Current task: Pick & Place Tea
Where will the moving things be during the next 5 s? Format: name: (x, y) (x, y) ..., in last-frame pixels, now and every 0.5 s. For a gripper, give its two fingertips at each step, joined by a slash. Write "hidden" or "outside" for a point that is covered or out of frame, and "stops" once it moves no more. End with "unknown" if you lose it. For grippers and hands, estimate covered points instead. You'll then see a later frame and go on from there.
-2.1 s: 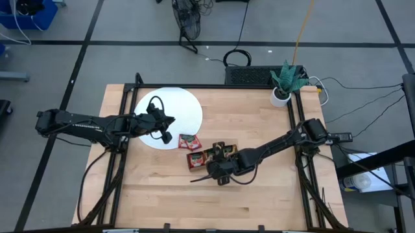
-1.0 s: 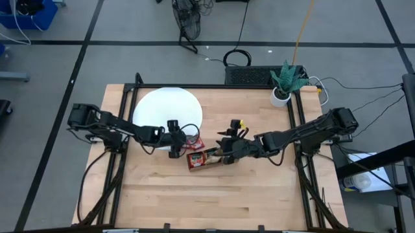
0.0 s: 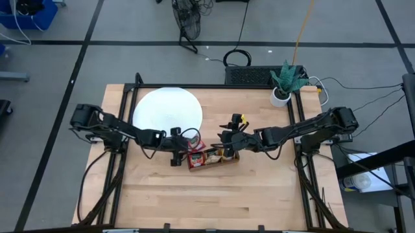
red tea packet: (191, 143) (189, 146) (184, 136) (191, 134) (192, 132) (193, 131) (194, 131) (193, 128) (191, 124) stops
robot's left gripper: (184, 144)/(183, 154) (178, 147)/(178, 148) (180, 140)/(180, 141) (188, 136)/(188, 137) (188, 134)/(188, 134) (190, 135)/(190, 136) (189, 136)/(189, 136) (189, 134)/(189, 134) (188, 130)/(188, 130) (186, 126)/(186, 126) (190, 130)/(190, 130)
robot's right gripper: (217, 133)/(219, 126) (217, 133)/(219, 126) (211, 139)/(213, 132) (199, 136)/(199, 131) (196, 133)/(196, 129) (196, 131)/(196, 131) (201, 131)/(201, 131) (201, 129)/(201, 129) (198, 124)/(198, 121) (197, 126)/(196, 121) (197, 121)/(196, 116)

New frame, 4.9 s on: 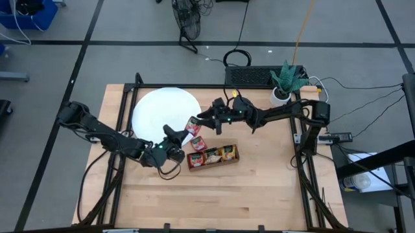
red tea packet: (193, 126) (194, 124) (196, 126) (200, 129) (201, 130) (200, 131) (200, 133) (194, 157) stops
robot's left gripper: (189, 130)/(189, 130) (191, 129)/(191, 129) (191, 128)/(192, 130) (193, 121)/(194, 123) (195, 127)/(196, 136) (199, 126)/(201, 134) (201, 134)/(201, 135) (191, 159)/(191, 159) (196, 162)/(196, 162) stops
robot's right gripper: (197, 121)/(196, 116) (197, 128)/(197, 128) (199, 119)/(199, 119) (202, 130)/(202, 130) stops

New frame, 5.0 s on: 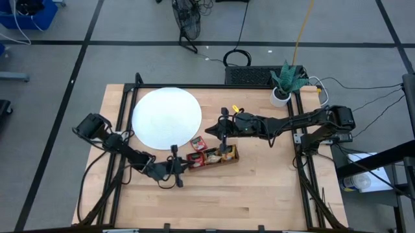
beige tea packet: (213, 159) (213, 159) (213, 159) (213, 159) (213, 159) (213, 159) (213, 159) (212, 159) (211, 161) (209, 163) (207, 173)
robot's left gripper: (195, 163)/(195, 163) (196, 161)/(196, 162) (197, 160)/(197, 160) (194, 158)/(195, 162) (185, 148)/(187, 153) (196, 165)/(196, 166) (200, 164)/(200, 164) (199, 164)/(199, 164) (197, 166)/(197, 166) (198, 165)/(198, 166) (199, 162)/(199, 163)
robot's right gripper: (204, 131)/(204, 130) (207, 152)/(207, 152) (206, 157)/(206, 157) (207, 157)/(207, 157) (212, 153)/(212, 153) (224, 145)/(224, 145) (230, 147)/(230, 147) stops

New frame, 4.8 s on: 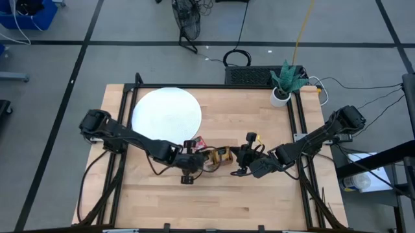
red tea packet: (198, 144) (198, 144) (199, 144) (201, 144) (206, 140) (207, 136) (207, 138) (209, 138) (208, 128) (204, 126) (191, 151)
beige tea packet: (209, 165) (204, 185) stops
robot's left gripper: (200, 163)/(200, 164) (196, 155)/(196, 155) (195, 129)/(194, 139) (197, 136)/(194, 146) (202, 139)/(201, 142) (206, 130)/(206, 130) (208, 135)/(207, 141) (208, 135)/(207, 142) (209, 132)/(209, 133) (205, 129)/(205, 130) (191, 159)/(191, 160)
robot's right gripper: (229, 147)/(229, 147) (229, 147)/(229, 147) (231, 144)/(231, 144) (233, 133)/(233, 133) stops

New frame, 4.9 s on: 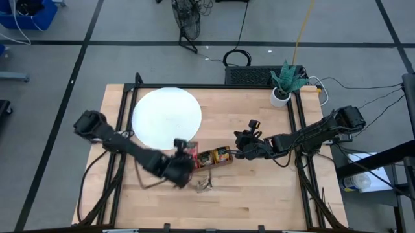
robot's left gripper: (193, 152)/(193, 153) (192, 170)/(192, 171) (190, 164)/(191, 166) (189, 158)/(190, 164) (191, 162)/(192, 170) (189, 161)/(189, 161) (192, 164)/(192, 164) (193, 163)/(193, 164) (191, 159)/(192, 161) (193, 157)/(193, 160) (189, 151)/(190, 153)
robot's right gripper: (234, 131)/(234, 131) (232, 131)/(232, 131) (228, 135)/(228, 135) (228, 135)/(228, 135) (228, 135)/(228, 135) (228, 135)/(228, 135) (228, 135)/(228, 135) (228, 135)/(228, 135) (228, 135)/(228, 135) (228, 135)/(228, 135) (211, 180)/(209, 174)

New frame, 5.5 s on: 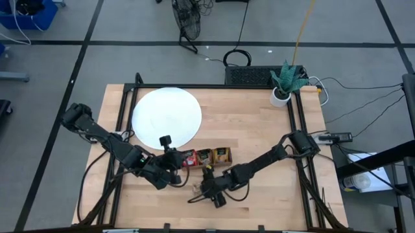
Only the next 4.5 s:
beige tea packet: (200, 189) (202, 187) (204, 178) (205, 160) (205, 155) (204, 155) (204, 158) stops
robot's left gripper: (188, 152)/(189, 155) (187, 153)/(188, 157) (186, 153)/(187, 156) (186, 153)/(187, 156) (185, 153)/(186, 156) (185, 153)/(186, 156) (185, 154)/(186, 157) (159, 144)/(160, 147) (161, 155)/(160, 158) (159, 143)/(159, 146)
robot's right gripper: (206, 193)/(203, 183) (203, 189)/(202, 183) (204, 176)/(204, 176) (208, 156)/(208, 155) (207, 159)/(207, 155) (207, 157)/(207, 151) (207, 157)/(208, 150) (242, 144)/(243, 137) (255, 143)/(255, 136) (258, 141)/(258, 135)

